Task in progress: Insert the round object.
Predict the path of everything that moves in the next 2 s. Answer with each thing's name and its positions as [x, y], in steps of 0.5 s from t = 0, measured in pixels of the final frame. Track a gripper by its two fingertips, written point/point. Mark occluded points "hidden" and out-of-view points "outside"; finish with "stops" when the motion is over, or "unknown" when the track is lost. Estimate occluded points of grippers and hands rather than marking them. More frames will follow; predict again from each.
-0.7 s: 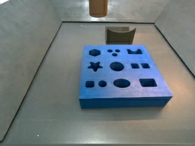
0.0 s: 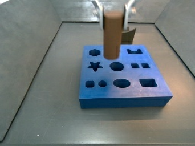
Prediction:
brown cylinder: [112, 35] [118, 49] [119, 52] [117, 58] [116, 64]
robot gripper: [102, 29]/[125, 30] [109, 45]/[129, 45] [111, 47]/[129, 47] [109, 54]/[126, 55] [108, 60]/[125, 61]

